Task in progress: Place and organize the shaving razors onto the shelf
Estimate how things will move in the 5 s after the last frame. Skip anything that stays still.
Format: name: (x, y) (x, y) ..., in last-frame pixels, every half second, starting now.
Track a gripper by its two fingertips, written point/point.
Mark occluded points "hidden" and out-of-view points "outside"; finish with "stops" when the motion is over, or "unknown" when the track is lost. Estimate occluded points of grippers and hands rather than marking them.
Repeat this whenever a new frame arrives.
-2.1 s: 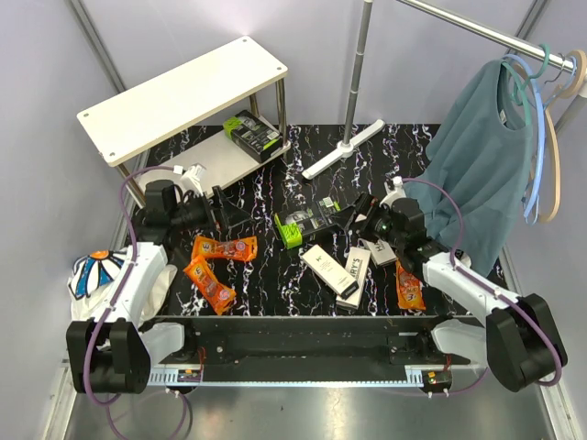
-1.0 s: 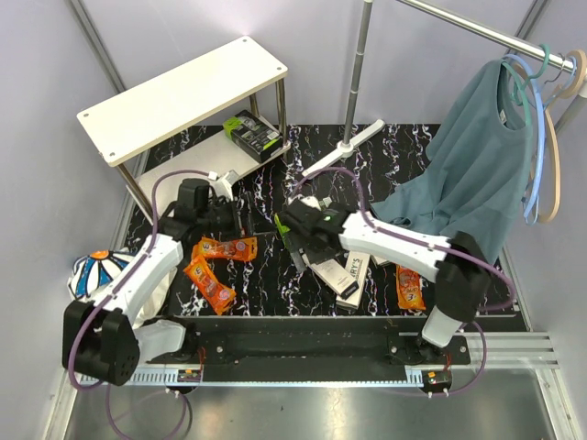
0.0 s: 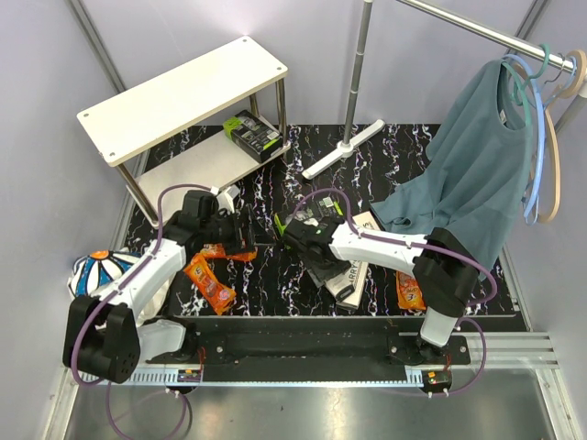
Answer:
white razor box with H logo: (328, 272) (325, 272) (318, 268) (304, 266) (304, 268) (304, 271) (297, 261) (285, 242) (282, 241) (281, 244) (278, 239)
robot's left gripper: (256, 249)/(275, 242) (256, 252)/(275, 245) (257, 251)/(275, 244) (275, 253)/(293, 247) (289, 251)/(299, 246) (295, 251)/(299, 248) (283, 232)/(285, 231) (273, 214)/(272, 215) (271, 212)/(269, 211) (261, 208)/(259, 208) (185, 230)/(215, 219)
robot's right gripper: (327, 282)/(342, 273) (329, 278)/(336, 274) (323, 274)/(332, 270) (307, 273)/(316, 269) (306, 274)/(315, 270) (295, 272)/(321, 261) (308, 262)/(338, 255) (295, 259)/(315, 258) (291, 257)/(296, 257) stops

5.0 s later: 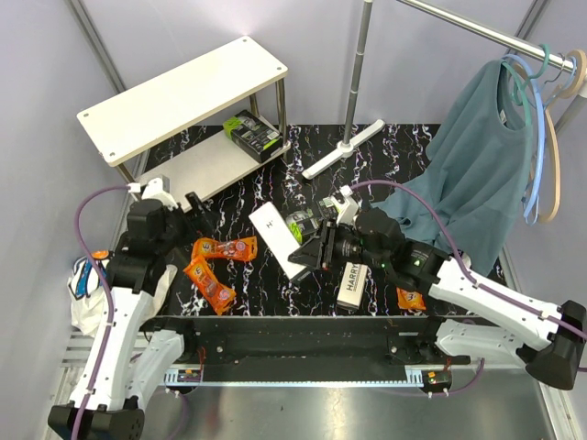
white razor box with H logo: (281, 242) (253, 206) (219, 142) (198, 134) (216, 143) (234, 152) (238, 156) (240, 160) (242, 161) (239, 147) (201, 107)
robot's left gripper: (188, 226)/(217, 216) (176, 242)/(208, 232) (176, 239)/(209, 232) (180, 237)/(212, 231) (212, 216)/(235, 217) (237, 198)/(243, 197) (239, 191)/(243, 190) (254, 192)/(257, 191) (255, 188)/(257, 188) (253, 184)/(255, 183) (223, 136)/(225, 134)
robot's right gripper: (291, 258)/(296, 258) (267, 223)/(273, 223) (224, 147)/(230, 148) (206, 145)/(210, 148) (229, 157)/(234, 160) (248, 169)/(252, 171) (254, 176)/(257, 178) (251, 179)/(254, 182) (251, 178)/(257, 184) (258, 172)/(270, 180) (272, 182)/(287, 188)

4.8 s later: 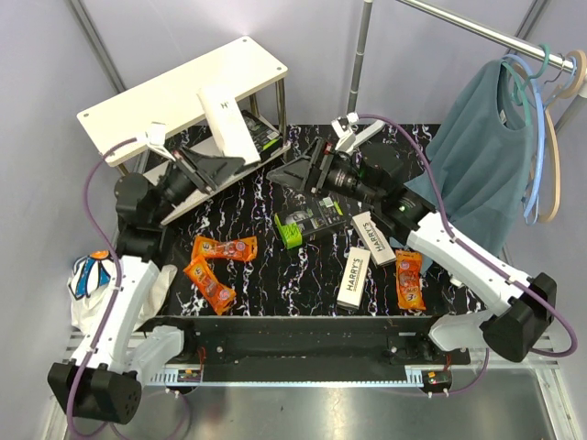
white razor box with H logo: (228, 128) (160, 78) (145, 92) (142, 96) (141, 102) (140, 106) stops
robot's left gripper: (240, 159)/(243, 157) (174, 101)/(175, 98) (161, 111)/(160, 104) (158, 114)/(159, 106) (150, 120)/(153, 101) (138, 133)/(149, 108) (132, 143)/(150, 118) (199, 162)/(228, 154) (254, 227)/(285, 230) (257, 242)/(288, 246) (256, 245)/(287, 250)
robot's right gripper: (269, 175)/(283, 181) (278, 198)/(295, 204) (281, 206)/(298, 213) (281, 208)/(299, 214) (283, 208)/(300, 215) (283, 209)/(299, 215) (284, 210)/(301, 216) (299, 219)/(322, 228) (342, 241)/(372, 254) (337, 261)/(367, 271) (340, 268)/(370, 278)

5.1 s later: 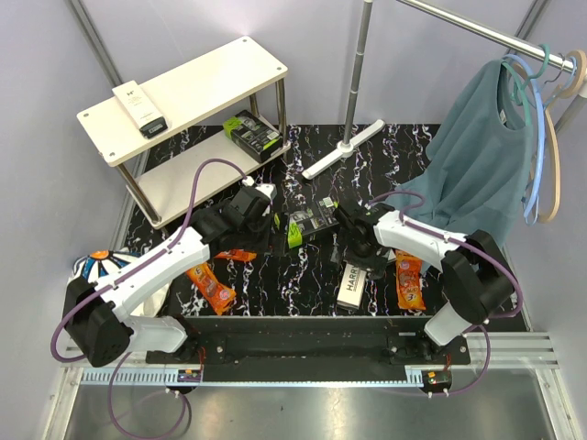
white Harry's razor box: (353, 278) (353, 278) (350, 273) (345, 236) (349, 221) (348, 218) (347, 218) (347, 220) (340, 204) (283, 136) (214, 73)
robot's left gripper: (256, 245)/(287, 250) (255, 248)/(285, 253) (254, 248)/(284, 252) (267, 225)/(294, 229) (294, 216)/(316, 221) (315, 227)/(335, 235) (323, 235)/(336, 241) (324, 237)/(331, 241) (320, 232)/(328, 235) (270, 164)/(279, 164) (211, 105)/(219, 101)
robot's right gripper: (340, 268)/(369, 278) (346, 271)/(365, 278) (345, 270)/(362, 275) (337, 221)/(351, 231) (350, 210)/(357, 223) (348, 206)/(355, 220) (347, 206)/(354, 219) (344, 203)/(357, 223) (350, 201)/(364, 223) (354, 205)/(368, 226) (353, 208)/(368, 229)

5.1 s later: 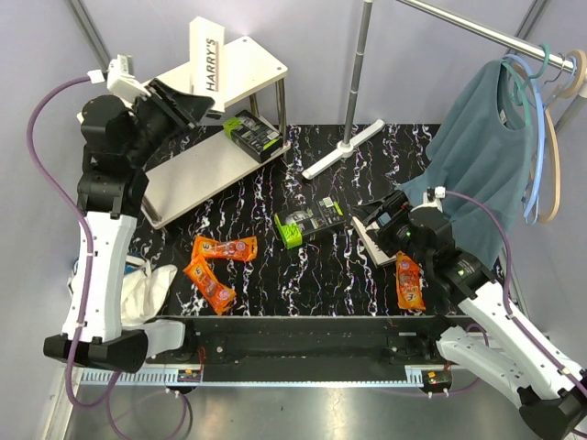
white Harry's razor box: (207, 67) (168, 67) (168, 68) (175, 70) (184, 73) (193, 76) (198, 77) stops
robot's left gripper: (204, 103)/(211, 98) (174, 97)/(178, 88) (172, 91)/(175, 81) (186, 91)/(189, 81) (193, 90)/(197, 80) (202, 95)/(209, 78) (200, 98)/(216, 71) (193, 100)/(214, 76) (186, 90)/(210, 72) (283, 208)/(307, 208) (297, 241)/(320, 242)
robot's right gripper: (353, 208)/(368, 230) (349, 216)/(365, 237) (348, 217)/(364, 237) (348, 218)/(364, 238) (348, 218)/(365, 238) (349, 218)/(365, 237) (349, 218)/(366, 237) (349, 218)/(366, 237) (351, 222)/(371, 240) (362, 237)/(393, 248) (361, 238)/(394, 241)

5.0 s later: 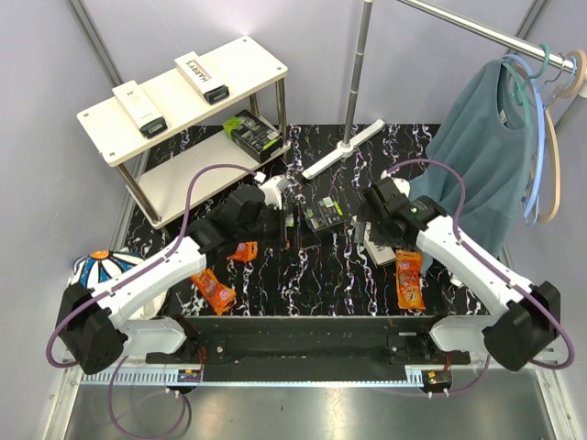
white Harry's razor box: (373, 239) (373, 239) (375, 239) (371, 237) (369, 236) (366, 235) (363, 225) (359, 199) stops
robot's left gripper: (296, 240)/(320, 242) (295, 250)/(318, 251) (295, 255)/(318, 256) (295, 256)/(318, 257) (294, 260)/(317, 261) (293, 262)/(316, 263) (289, 259)/(312, 260) (300, 226)/(323, 229) (326, 220)/(351, 227) (333, 213)/(350, 218) (342, 216)/(351, 219)
robot's right gripper: (361, 239)/(394, 244) (362, 240)/(392, 239) (359, 243)/(388, 241) (360, 241)/(389, 240) (356, 244)/(385, 243) (356, 240)/(374, 241) (353, 228)/(370, 232) (350, 197)/(362, 207) stops

